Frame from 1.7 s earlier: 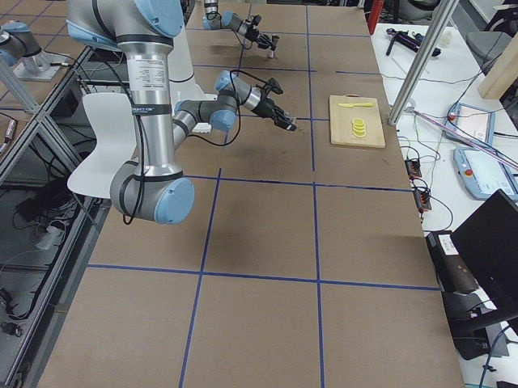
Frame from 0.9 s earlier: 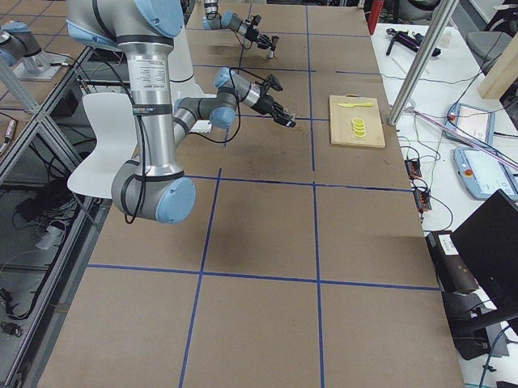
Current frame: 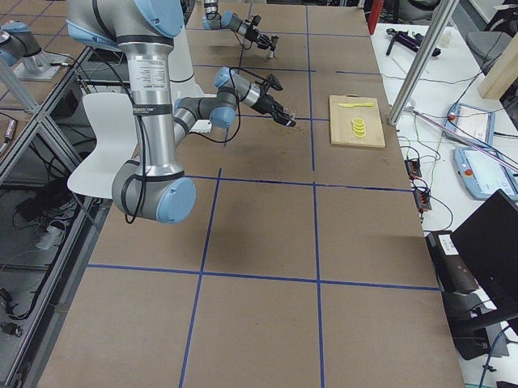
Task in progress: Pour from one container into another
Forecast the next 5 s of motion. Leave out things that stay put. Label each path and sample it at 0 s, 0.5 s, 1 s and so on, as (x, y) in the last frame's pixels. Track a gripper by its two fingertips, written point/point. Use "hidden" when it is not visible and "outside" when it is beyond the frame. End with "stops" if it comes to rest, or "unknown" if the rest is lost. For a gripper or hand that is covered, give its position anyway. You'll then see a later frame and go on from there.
small clear glass: (291, 116) (291, 116) (291, 115) (291, 113) (290, 113) (290, 113) (289, 116) (287, 126) (285, 136) (281, 148) (277, 160)
robot's left gripper: (273, 52)/(273, 54) (273, 53)/(272, 54) (273, 53)/(272, 55) (273, 52)/(271, 55) (271, 52)/(268, 57) (266, 47)/(262, 52) (259, 37)/(253, 44) (266, 27)/(258, 35) (284, 17)/(276, 25) (299, 12)/(293, 19) (300, 11)/(295, 18)
robot's right gripper: (292, 119)/(295, 125) (292, 119)/(295, 125) (292, 118)/(295, 124) (292, 116)/(295, 122) (292, 115)/(294, 121) (292, 115)/(294, 121) (291, 118)/(294, 124) (290, 126)/(293, 132) (288, 140)/(290, 147) (285, 155)/(285, 163) (280, 162)/(280, 170)

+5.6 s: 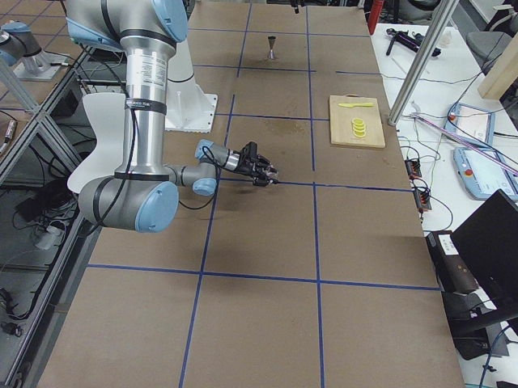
robot's left gripper: (300, 11)/(295, 18) (300, 11)/(295, 17) (300, 10)/(294, 17) (300, 10)/(294, 16) (300, 10)/(295, 16) (300, 10)/(294, 16) (300, 10)/(294, 16) (299, 10)/(294, 17) (300, 8)/(293, 15) outside/(299, 2) outside
robot's right gripper: (278, 173)/(278, 183) (276, 175)/(276, 185) (274, 176)/(274, 185) (274, 177)/(274, 186) (274, 178)/(274, 187) (270, 171)/(270, 188) (258, 169)/(259, 186) (248, 172)/(250, 191) (263, 192)/(268, 213) (290, 215)/(296, 240) (282, 225)/(286, 253)

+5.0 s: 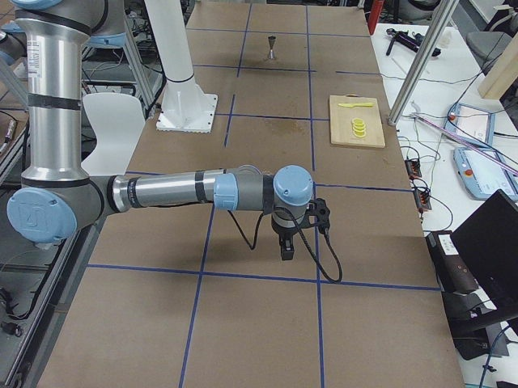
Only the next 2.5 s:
robot's left gripper: outside outside/(284, 3) (285, 1)/(282, 7) (284, 1)/(280, 8) (283, 1)/(280, 7) outside/(280, 3)
robot's right gripper: (282, 225)/(285, 253) (279, 225)/(285, 252) (276, 233)/(283, 259) (275, 235)/(282, 262) (275, 240)/(282, 267) (275, 241)/(281, 267)

